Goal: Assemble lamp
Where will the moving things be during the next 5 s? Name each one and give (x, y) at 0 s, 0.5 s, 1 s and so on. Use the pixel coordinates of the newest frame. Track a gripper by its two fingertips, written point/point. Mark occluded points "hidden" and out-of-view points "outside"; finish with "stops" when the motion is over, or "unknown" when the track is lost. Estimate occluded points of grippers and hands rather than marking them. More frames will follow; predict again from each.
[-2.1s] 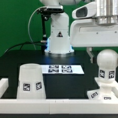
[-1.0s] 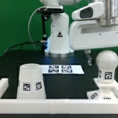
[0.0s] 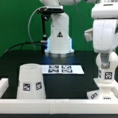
white lamp bulb: (107, 65) (107, 65) (108, 65) (106, 65) (107, 65) (107, 66) (107, 66) (109, 65) (109, 65) (108, 65) (107, 65)
gripper: (106, 67)/(110, 62) (106, 67)/(110, 63) (101, 66)/(117, 64) (96, 66)/(117, 64) (98, 65)/(117, 66) (100, 65)/(117, 67) (97, 65)/outside (98, 64)/outside (102, 64)/outside (109, 65)/(113, 60) (111, 67)/(110, 62)

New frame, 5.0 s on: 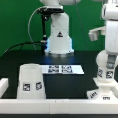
white lamp bulb: (107, 65) (105, 65) (107, 65) (106, 65) (106, 65) (101, 65) stops
white lamp base: (104, 93) (103, 93) (104, 93) (104, 92) (104, 92) (99, 93) stops
gripper: (111, 67)/(110, 62) (106, 67)/(111, 63) (100, 66)/(117, 64) (98, 65)/outside (96, 65)/(115, 66) (95, 65)/(108, 67) (94, 65)/(106, 68) (88, 51)/(104, 53) (84, 45)/(101, 45) (57, 54)/(79, 54) (55, 54)/(76, 54)

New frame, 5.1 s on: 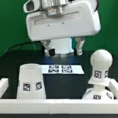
white lamp bulb: (101, 64) (101, 64) (101, 64) (101, 64) (101, 64) (101, 64) (101, 64) (101, 64) (100, 64) (98, 64) (97, 64)
white lamp base: (99, 93) (99, 93) (99, 93) (99, 93) (99, 93) (99, 93) (99, 93) (99, 93) (98, 92) (96, 92) (95, 92)
white lamp shade: (31, 84) (31, 84) (31, 84) (32, 85) (35, 86) (41, 72) (51, 48) (73, 40) (91, 37) (95, 49) (97, 60)
gripper: (54, 55)/(76, 54) (42, 63)/(65, 62) (31, 67)/(53, 66) (35, 71)/(54, 71) (44, 71)/(45, 71) (47, 61)/(48, 61) (60, 28)/(61, 28) (71, 20)/(73, 20) (102, 16)/(104, 16) (104, 29)/(106, 29) (107, 42)/(108, 42)

